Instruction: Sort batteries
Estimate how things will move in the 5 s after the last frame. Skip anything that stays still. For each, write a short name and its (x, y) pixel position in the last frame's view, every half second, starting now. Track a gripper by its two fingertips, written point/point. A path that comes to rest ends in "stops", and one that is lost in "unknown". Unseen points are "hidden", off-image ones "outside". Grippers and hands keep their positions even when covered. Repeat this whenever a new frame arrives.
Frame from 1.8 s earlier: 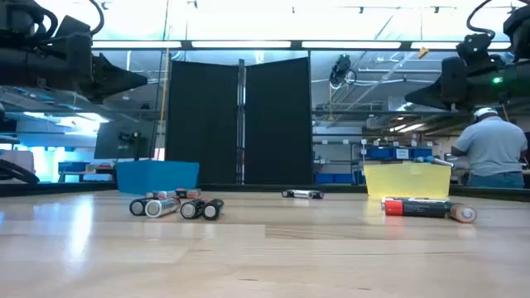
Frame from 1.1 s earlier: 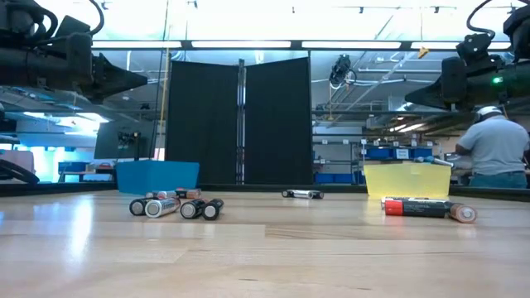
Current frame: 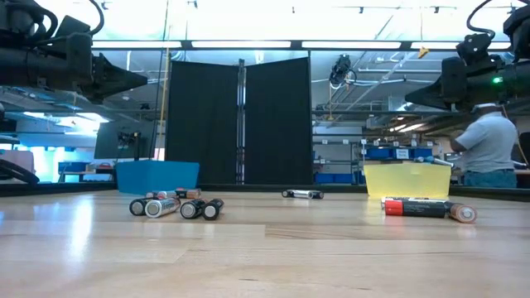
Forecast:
robot's left gripper: (147, 81)/(147, 80) (147, 81)/(147, 80) (146, 71)/(146, 70) (150, 74)/(150, 74) (164, 49)/(163, 48) (167, 52)/(166, 51) (175, 52)/(174, 50) (178, 53)/(177, 50) (210, 53)/(209, 50) (203, 98)/(203, 97) (179, 130)/(179, 129)

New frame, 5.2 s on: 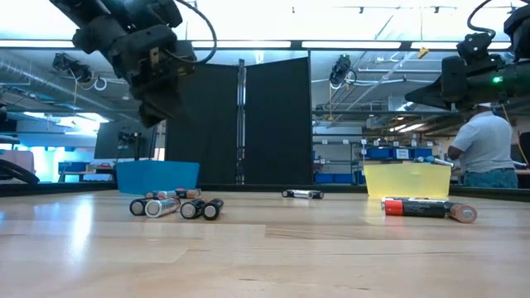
silver and orange battery: (159, 196) (159, 196) (159, 196) (159, 196) (159, 196) (143, 196) (139, 170) (134, 92) hidden hidden hidden
robot's left gripper: (191, 124)/(191, 124) (152, 131)/(152, 131) (139, 164)/(143, 162) (144, 182)/(156, 177) (148, 195)/(161, 191) (136, 204)/(144, 203) (140, 170)/(142, 170) (62, 46)/(62, 41) outside outside outside

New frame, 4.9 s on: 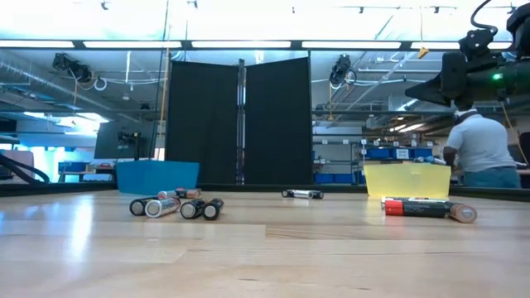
robot's left gripper: outside outside outside (109, 117)/(109, 117) (202, 135)/(202, 135) (217, 128)/(217, 128) (221, 127)/(221, 126) (222, 128)/(222, 127) (219, 135)/(218, 135) stops
robot's right gripper: (406, 93)/(407, 94) (406, 92)/(407, 93) (406, 93)/(407, 93) (406, 92)/(407, 93) (407, 85)/(408, 86) (405, 78)/(405, 78) (388, 96)/(388, 96) (354, 84)/(355, 86) (363, 108)/(363, 110) (391, 117)/(392, 125) (421, 182)/(419, 187)

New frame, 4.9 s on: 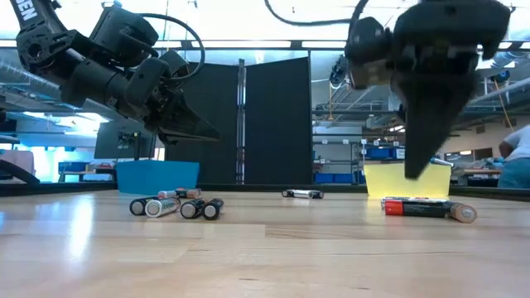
red and black battery: (415, 209) (415, 209) (415, 209) (415, 210) (404, 188) (376, 134) (384, 138) hidden hidden hidden hidden
robot's left gripper: (218, 136)/(218, 135) (217, 137)/(217, 137) (217, 139)/(217, 138) (216, 140)/(216, 139) (216, 141)/(216, 140) (219, 136)/(219, 135) (221, 133)/(221, 132) (221, 137)/(221, 136) (220, 142)/(221, 141) (217, 147)/(217, 146) (230, 142)/(230, 141)
robot's right gripper: (417, 173)/(415, 180) (431, 184)/(426, 187) (418, 184)/(413, 183) (430, 223)/(422, 216) (401, 211)/(399, 211) (351, 109)/(352, 109) (388, 141)/(390, 140) (405, 177)/(408, 177) (407, 183)/(412, 181) (403, 157)/(409, 155) (369, 127)/(370, 127)

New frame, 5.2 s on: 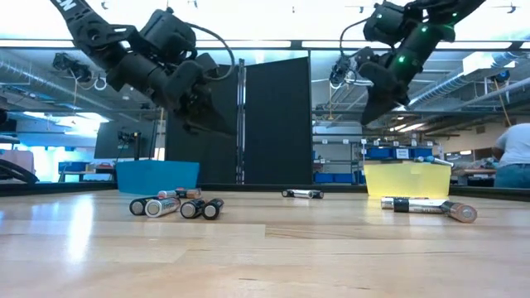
black and copper battery: (185, 195) (185, 195) (185, 195) (185, 195) (185, 195) (185, 195) (185, 195) (185, 195) (193, 190) (185, 127) hidden
robot's left gripper: (235, 134)/(235, 134) (238, 129)/(238, 128) (230, 130)/(230, 129) (223, 126)/(223, 125) (205, 152)/(204, 151) (205, 155)/(199, 153) (197, 179)/(191, 179) (194, 196)/(189, 198) (202, 188)/(201, 189) (192, 129)/(192, 129) (171, 164)/(172, 164)
robot's right gripper: (361, 123)/(361, 123) (340, 113)/(340, 113) (321, 101)/(321, 102) (301, 119)/(301, 119) (302, 122)/(302, 122) (302, 122)/(303, 123) (303, 123)/(303, 123) (303, 122)/(303, 123) (303, 123)/(303, 123) (307, 128)/(307, 129) (307, 128)/(307, 129)

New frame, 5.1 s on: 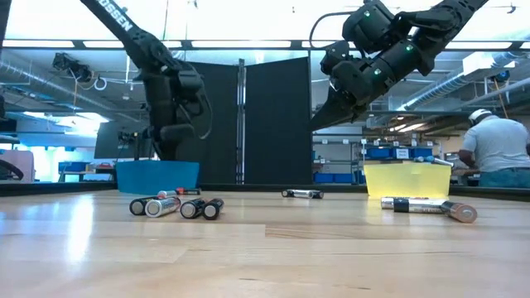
silver battery: (406, 203) (406, 203) (406, 203) (406, 203) (406, 203) (407, 203) (405, 202) (358, 154) (312, 106) (265, 58) (267, 53)
robot's left gripper: (169, 169)/(170, 169) (167, 187)/(168, 188) (167, 168)/(171, 170) (188, 140)/(190, 139) (198, 119)/(198, 118) (198, 120)/(198, 118) (197, 120)/(198, 118) (213, 90)/(213, 87) (230, 48)/(229, 43) (260, 53)/(257, 40) (267, 39)/(264, 28)
robot's right gripper: (307, 129)/(307, 129) (307, 128)/(307, 129) (307, 128)/(308, 129) (359, 153)/(358, 158) (401, 168)/(400, 173) (428, 208)/(424, 208) (415, 213)/(413, 212) (346, 173)/(345, 174) (264, 69)/(265, 72) (262, 59)/(263, 62) (261, 53)/(262, 56)

